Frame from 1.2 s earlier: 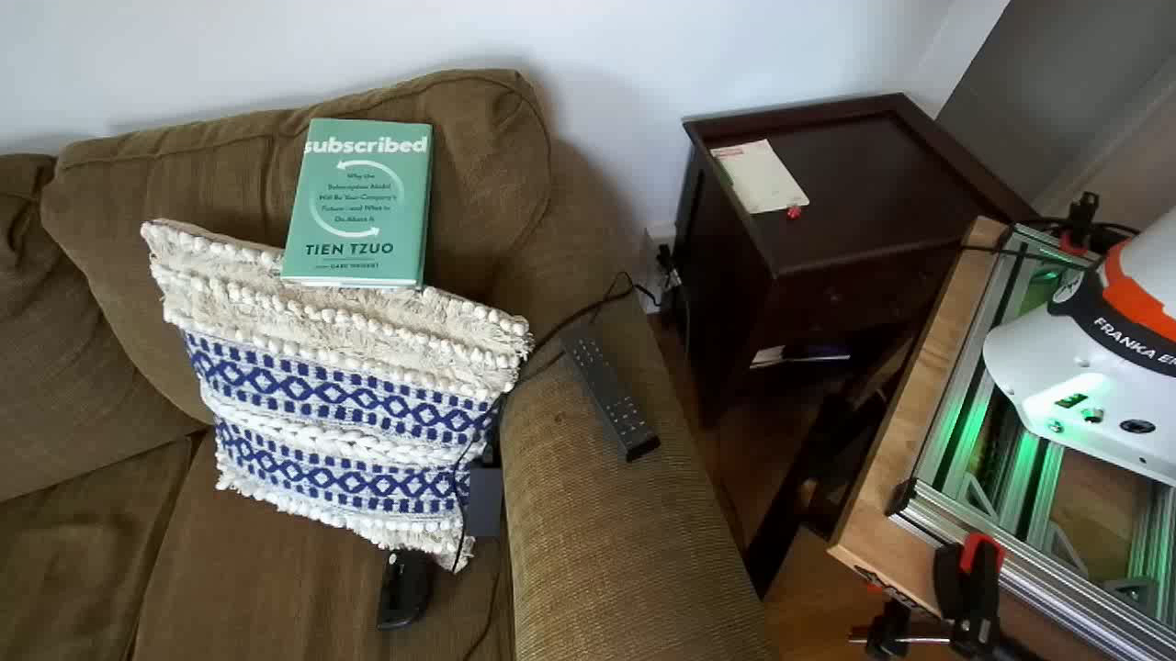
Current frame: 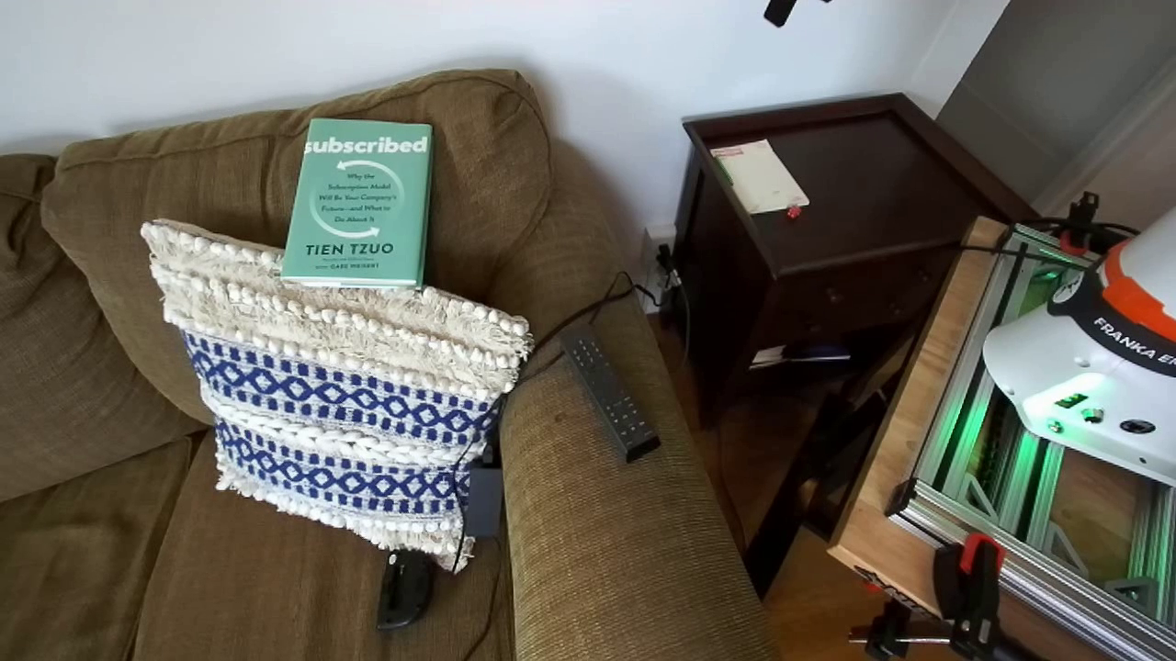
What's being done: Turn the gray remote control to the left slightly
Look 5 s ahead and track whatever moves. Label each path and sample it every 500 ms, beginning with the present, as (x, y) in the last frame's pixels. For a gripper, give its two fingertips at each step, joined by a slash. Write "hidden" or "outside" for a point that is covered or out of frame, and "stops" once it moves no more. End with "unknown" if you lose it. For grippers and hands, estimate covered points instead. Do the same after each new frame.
gripper: outside/(776, 20) (784, 127)/(725, 154) (728, 204)/(662, 222) (698, 261)/(629, 281) (694, 260)/(625, 281) (683, 303)/(614, 332) (658, 355)/(588, 384) (640, 363)/(572, 390) (622, 352)/(555, 372) (631, 353)/(566, 370) (631, 376)/(575, 389)

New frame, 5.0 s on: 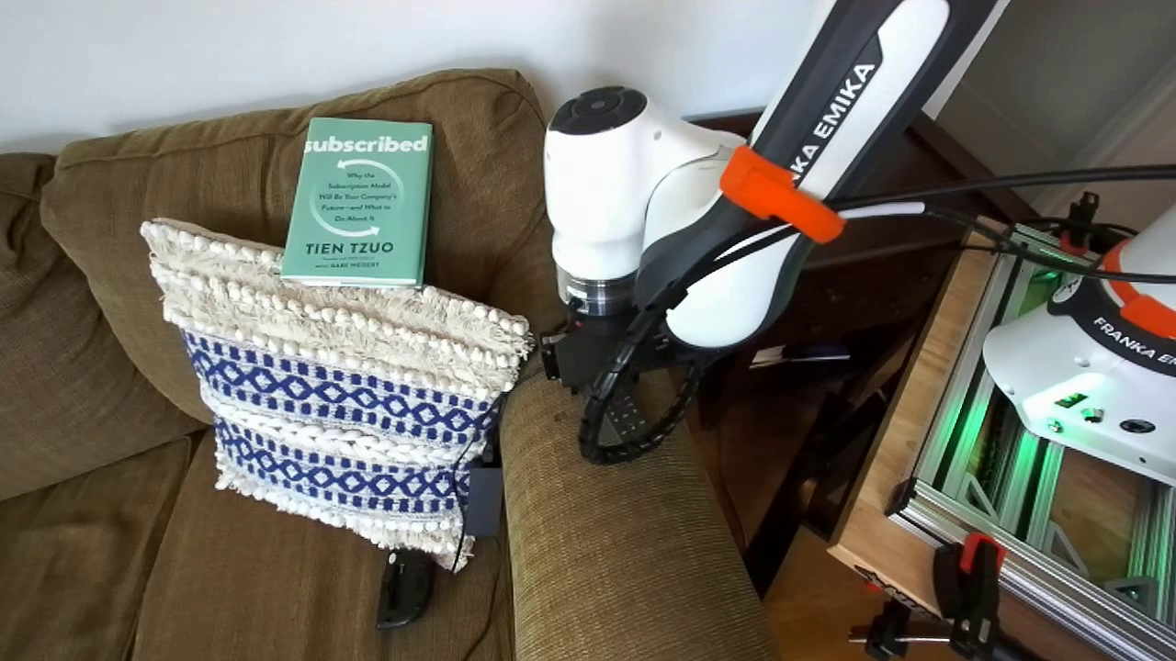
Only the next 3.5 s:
gray remote control: (610, 393) (600, 395) (590, 398) stops
gripper: (631, 376)/(575, 389) (614, 387)/(571, 391) (603, 379)/(561, 378) (614, 383)/(544, 385) (615, 361)/(539, 379) (640, 275)/(565, 305) (693, 189)/(625, 228) (718, 139)/(664, 189)

